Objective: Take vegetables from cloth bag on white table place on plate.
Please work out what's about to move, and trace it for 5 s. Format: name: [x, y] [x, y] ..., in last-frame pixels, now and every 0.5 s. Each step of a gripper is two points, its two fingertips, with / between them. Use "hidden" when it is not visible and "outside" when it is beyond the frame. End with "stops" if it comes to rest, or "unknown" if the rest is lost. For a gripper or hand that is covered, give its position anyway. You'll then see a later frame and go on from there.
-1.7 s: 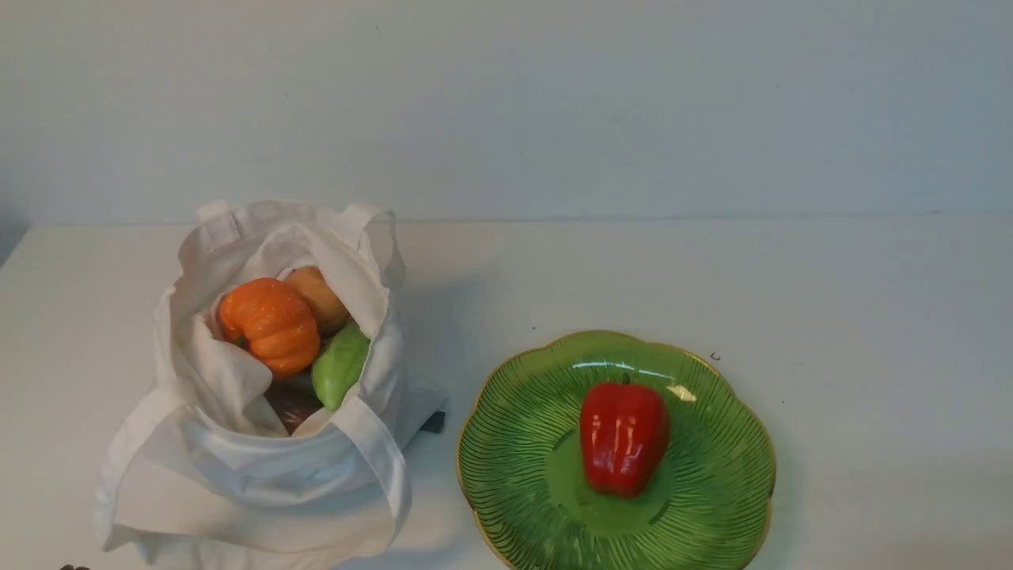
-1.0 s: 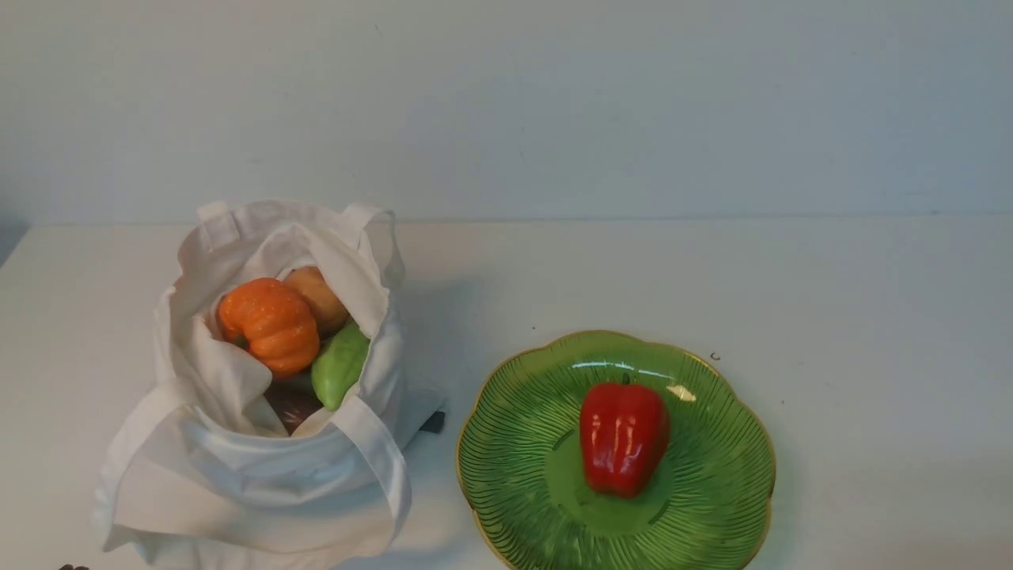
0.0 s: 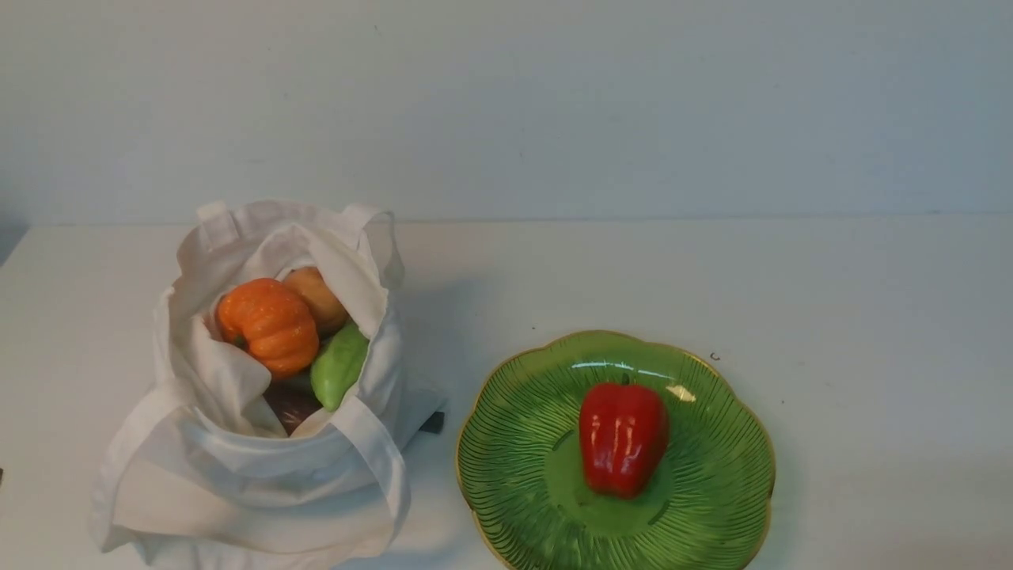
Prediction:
small orange pumpkin: [269, 326] [269, 326] [269, 326] [269, 326] [270, 325] [274, 323] [267, 306] [231, 348] [222, 362] [226, 361] [212, 327]
white cloth bag: [266, 391] [266, 391] [266, 391] [266, 390] [267, 388] [269, 385] [250, 384] [231, 409] stops
brown potato: [312, 302] [312, 302] [312, 302] [312, 302] [314, 300] [318, 293] [302, 312] [274, 331] stops
light green chayote: [344, 366] [344, 366] [344, 366] [344, 366] [344, 363] [345, 356] hidden [291, 401] [292, 397] stops
dark purple eggplant: [293, 407] [293, 407] [293, 407] [293, 407] [294, 406] [296, 402] hidden [241, 440] hidden hidden [237, 431]
robot's left gripper: outside outside [132, 330]/[132, 330] [255, 336]/[255, 337] [229, 330]/[260, 350] [239, 357]/[264, 375] [227, 306]/[230, 308] [196, 354]/[219, 367] [165, 316]/[248, 325] [185, 356]/[263, 364] [180, 334]/[250, 346]

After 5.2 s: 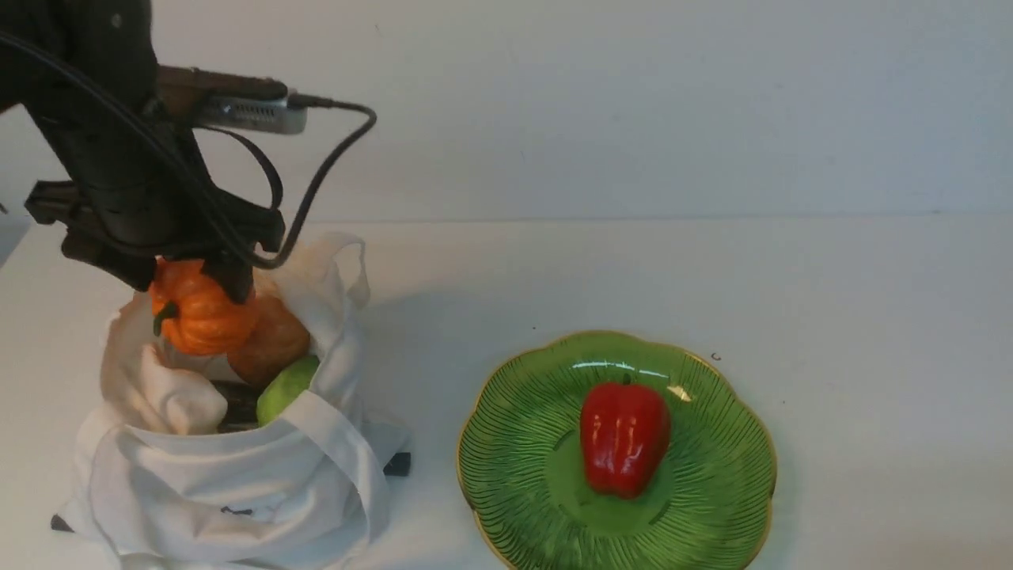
small orange pumpkin: [204, 306] [404, 336] [456, 359] [508, 383] [537, 406] [535, 415] stops
robot's left gripper: [162, 286]/[238, 297] [349, 298]/[422, 318] [511, 439]/[566, 485] [504, 386]/[563, 437] [529, 243]/[536, 248] outside outside outside outside [56, 554]/[56, 554] outside

